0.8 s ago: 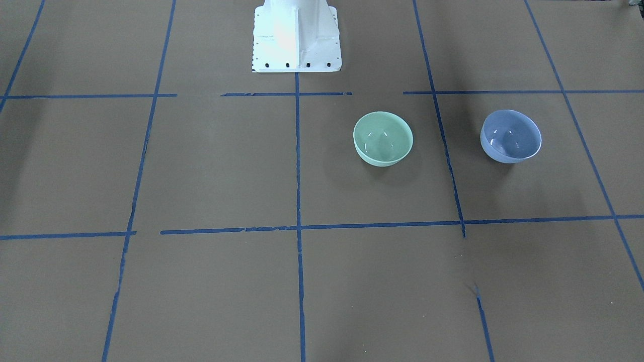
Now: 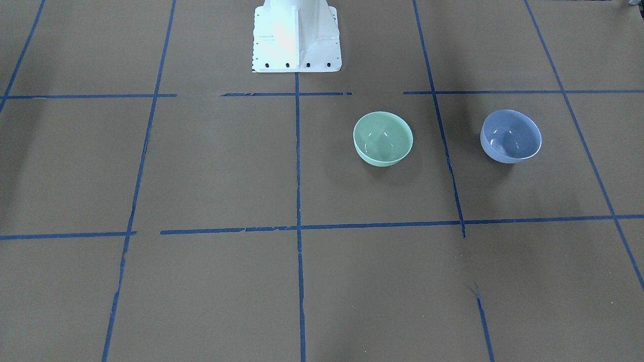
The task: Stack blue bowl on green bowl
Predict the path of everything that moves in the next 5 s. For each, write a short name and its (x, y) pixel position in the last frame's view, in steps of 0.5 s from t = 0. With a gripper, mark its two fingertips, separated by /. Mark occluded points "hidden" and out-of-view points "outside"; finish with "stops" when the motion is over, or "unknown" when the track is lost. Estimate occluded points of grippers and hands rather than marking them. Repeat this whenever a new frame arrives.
blue bowl: (510, 137) (510, 137) (510, 137) (510, 137) (509, 139) (508, 140) (465, 132) (419, 124) (389, 125) (386, 136) (385, 135)
robot's left gripper: outside (634, 130)/(599, 123) (578, 141)/(546, 137) (555, 143)/(524, 142) (537, 144)/(528, 144) (534, 141)/(533, 141) (526, 123)/(524, 122) (440, 111)/(438, 111) (411, 129)/(410, 129) stops

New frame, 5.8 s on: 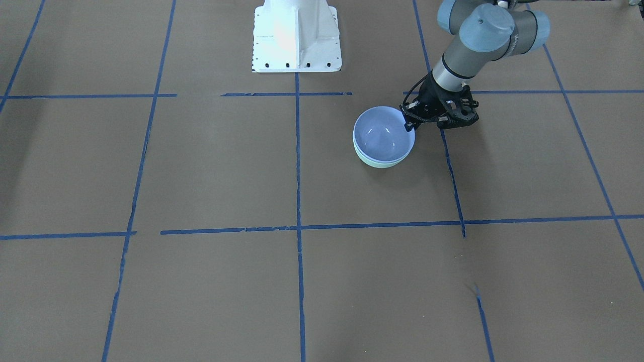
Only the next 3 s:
robot's left gripper: (409, 129)/(406, 130) (421, 127)/(401, 130) (488, 121)/(455, 117) (624, 124)/(583, 115) outside outside outside

